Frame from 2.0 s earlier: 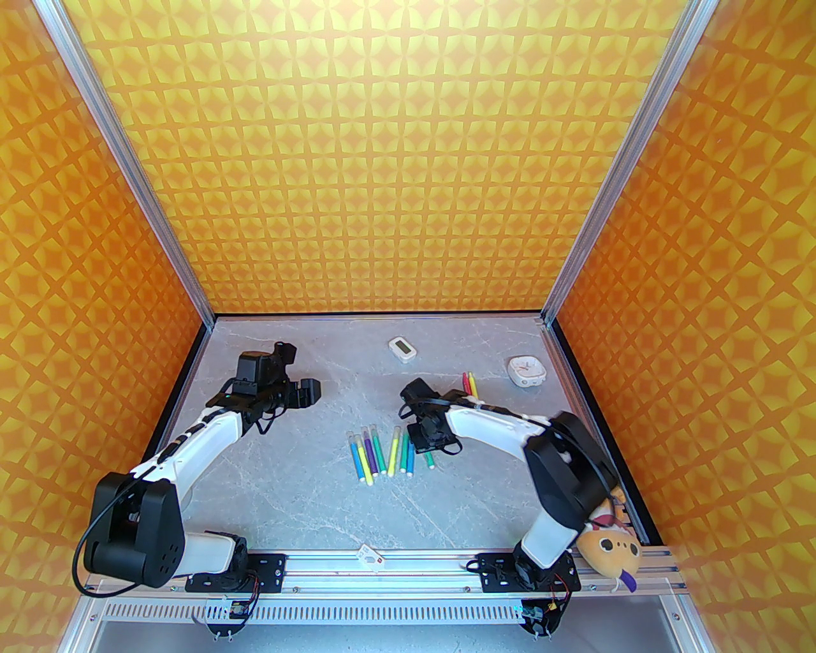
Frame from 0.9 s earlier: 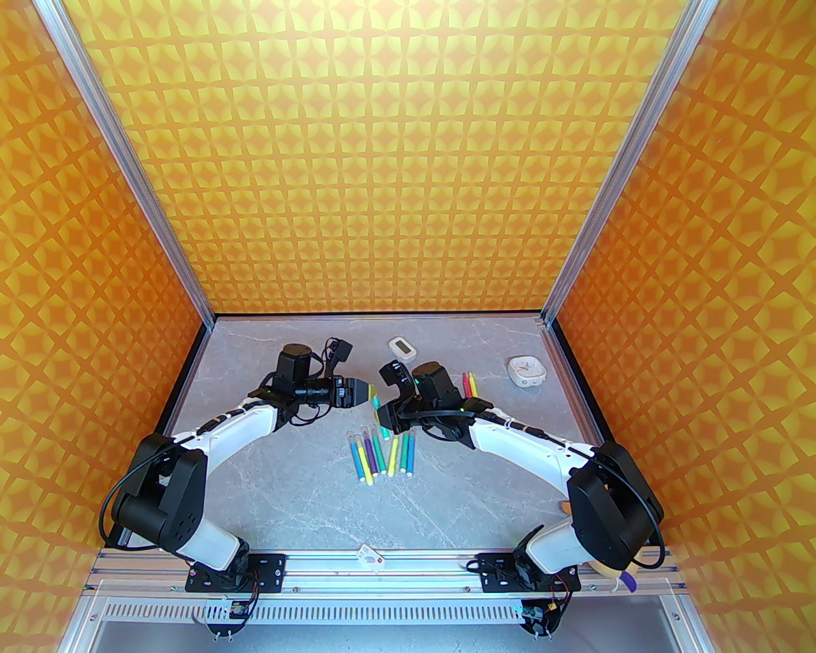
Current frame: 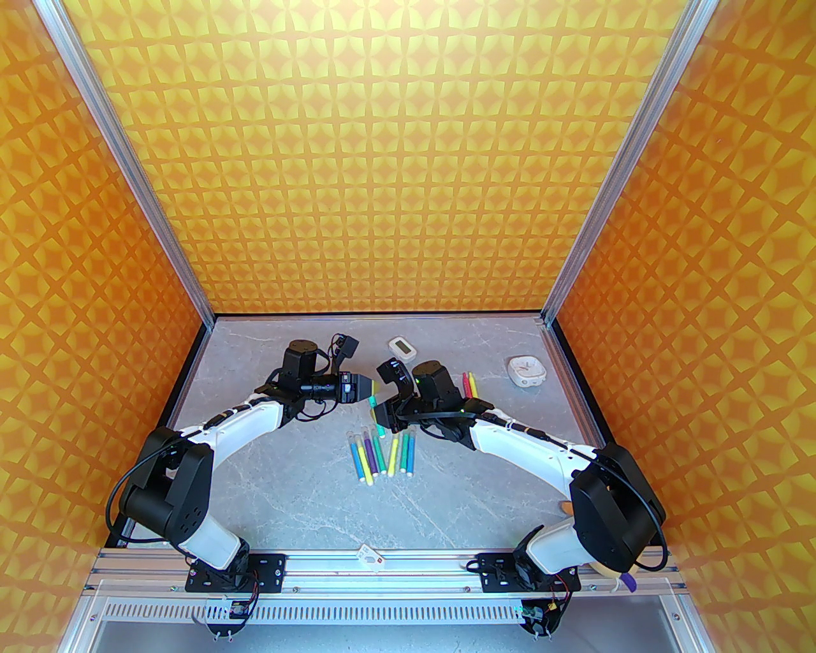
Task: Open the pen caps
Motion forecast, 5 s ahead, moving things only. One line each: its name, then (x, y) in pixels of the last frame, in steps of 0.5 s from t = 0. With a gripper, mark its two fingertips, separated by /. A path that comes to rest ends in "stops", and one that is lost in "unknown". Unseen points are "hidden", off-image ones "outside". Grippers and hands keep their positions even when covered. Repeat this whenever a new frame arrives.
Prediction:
green marker pen: (377, 412) (379, 411) (380, 408) (395, 404) (410, 399) (428, 394) (449, 389) (453, 385) stops
left gripper: (377, 390)/(377, 384) (380, 386)/(380, 383) (383, 383)/(383, 379) (361, 378)/(361, 374) (340, 373)/(339, 369) (324, 373)/(322, 370) (314, 380)/(310, 379) (310, 382)/(306, 380) (308, 383)/(304, 382) stops
right gripper: (376, 417)/(381, 416) (375, 417)/(380, 416) (375, 416)/(380, 415) (391, 412)/(396, 411) (407, 408)/(412, 407) (425, 403)/(430, 401) (446, 395)/(451, 394) (451, 391)/(456, 389) stops

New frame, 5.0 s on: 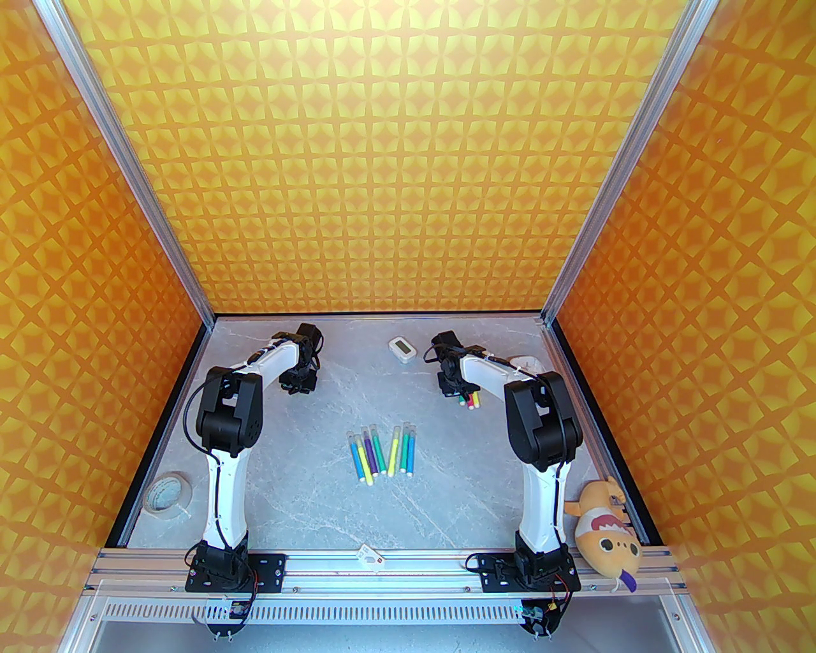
left gripper: (309, 385)/(298, 384) (305, 379)/(294, 376) (303, 381)/(294, 377) (310, 390)/(305, 383) (316, 399)/(315, 389) (319, 403)/(319, 392) (319, 403)/(319, 392) (319, 403)/(319, 392) (318, 402)/(318, 390) (319, 401)/(319, 390) (330, 400)/(330, 389)
right gripper: (456, 392)/(462, 390) (459, 394)/(464, 393) (456, 395)/(465, 394) (437, 417)/(447, 416) (418, 439)/(429, 439) (407, 451)/(418, 451) (409, 454)/(421, 454) (411, 455)/(422, 455) (412, 455)/(422, 455) (414, 454)/(420, 453) (412, 447)/(418, 446)

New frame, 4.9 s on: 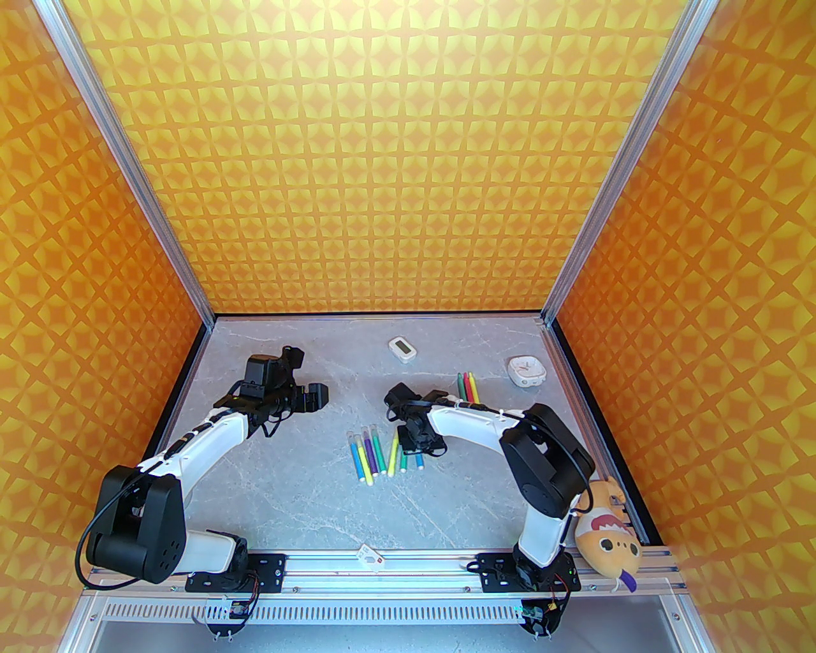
blue marker pen: (417, 446) (402, 426) (390, 418) (384, 417) (383, 416) (384, 416) (387, 415) (390, 415) (404, 409) (426, 399) (447, 389)
left gripper: (325, 400)/(325, 389) (349, 398)/(349, 387) (369, 400)/(369, 390) (380, 402)/(380, 390) (381, 399)/(381, 388) (385, 394)/(385, 389) (387, 393)/(387, 388) (388, 391)/(388, 387) (377, 389)/(376, 385) (356, 386)/(354, 383) (335, 383)/(333, 380)
right gripper: (414, 450)/(421, 449) (401, 435)/(406, 433) (388, 427)/(393, 426) (381, 425)/(386, 423) (380, 423)/(385, 422) (380, 425)/(385, 423) (382, 425)/(386, 423) (383, 425)/(387, 422) (398, 420)/(402, 417) (421, 411)/(426, 410) (445, 403)/(450, 402)

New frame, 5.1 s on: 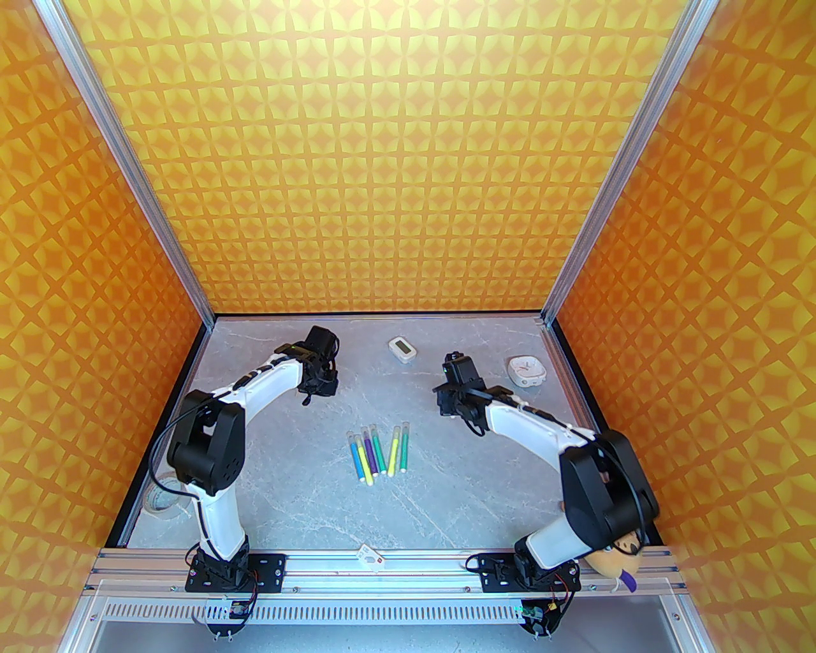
left gripper: (331, 384)/(329, 381) (323, 388)/(319, 387) stops
right gripper: (447, 402)/(453, 400) (450, 398)/(455, 396) (452, 397)/(457, 396) (453, 398)/(458, 396) (455, 398)/(460, 397) (454, 398)/(460, 397) (452, 398)/(461, 397) (449, 395)/(459, 394) (446, 397)/(456, 395) (435, 407)/(445, 406) (422, 422)/(432, 421)

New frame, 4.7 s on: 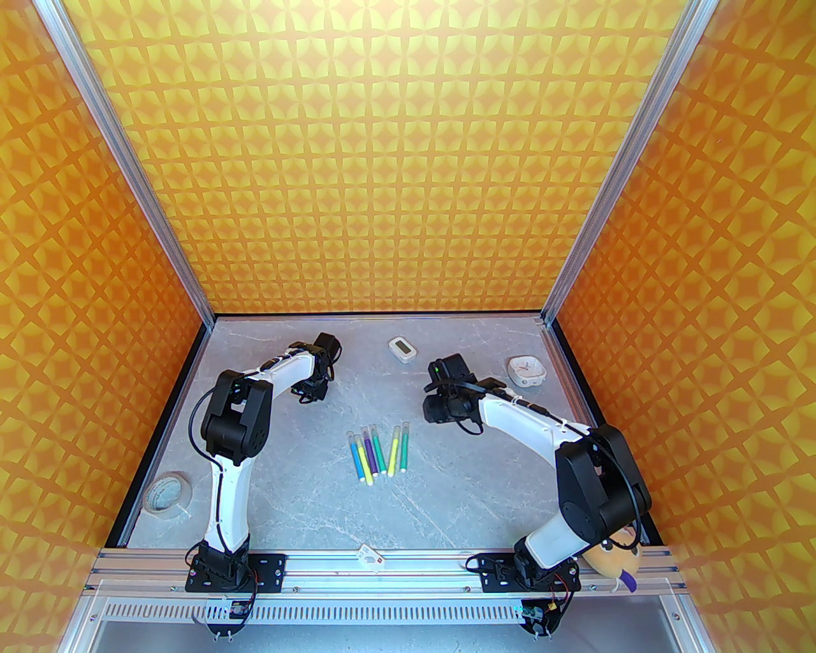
green marker pen: (404, 449) (404, 449) (404, 449) (404, 449) (404, 449) (404, 449) (404, 449) (404, 449) (397, 438) (389, 425) (374, 418)
left gripper: (321, 394)/(310, 392) (326, 394)/(316, 389) (336, 398)/(333, 389) (342, 400)/(343, 390) (336, 399)/(337, 387) (326, 396)/(326, 384) (324, 395)/(324, 384) (324, 396)/(324, 385) (327, 396)/(327, 385) (331, 395)/(331, 384) (347, 395)/(347, 383)
right gripper: (428, 412)/(439, 411) (417, 428)/(428, 428) (406, 443)/(416, 443) (400, 451)/(410, 451) (399, 453)/(409, 453) (399, 453)/(409, 453) (401, 453)/(409, 451) (402, 453)/(408, 451) (395, 443)/(401, 441) (388, 431)/(393, 428) (373, 424)/(378, 422)

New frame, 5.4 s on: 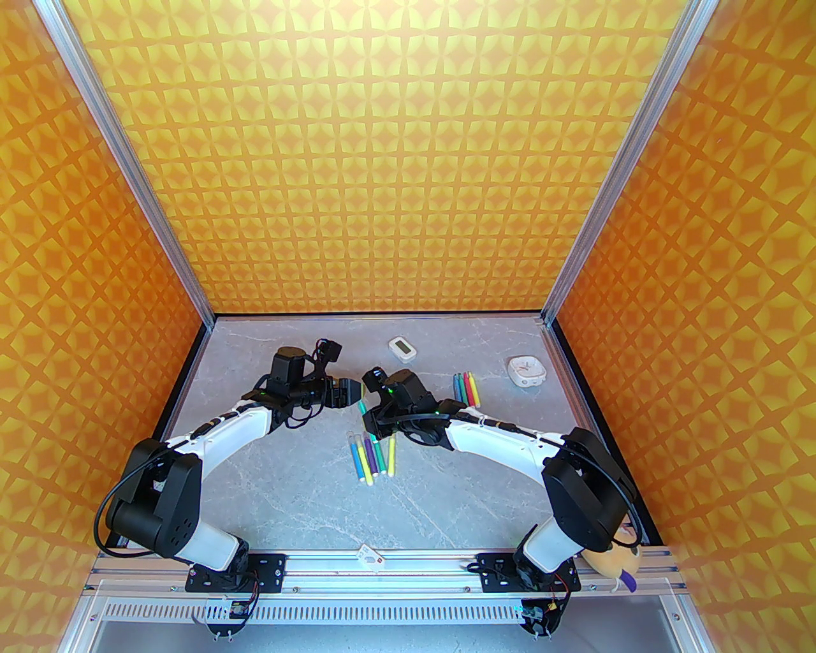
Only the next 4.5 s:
green marker pen: (367, 417) (366, 415) (367, 414) (369, 413) (370, 412) (373, 411) (378, 412) (385, 420) (394, 434) (402, 431)
left gripper: (361, 397)/(361, 385) (363, 393)/(363, 381) (365, 391)/(365, 382) (366, 389)/(366, 382) (368, 387)/(368, 383) (370, 386)/(370, 383) (374, 387)/(374, 383) (369, 378)/(369, 374) (358, 362)/(358, 358) (353, 358)/(353, 355)
right gripper: (367, 423)/(372, 421) (365, 421)/(370, 418) (366, 420)/(371, 418) (366, 420)/(372, 417) (367, 419)/(372, 417) (369, 418)/(374, 416) (373, 419)/(378, 417) (381, 429)/(385, 426) (391, 445)/(395, 441) (399, 443)/(403, 439)

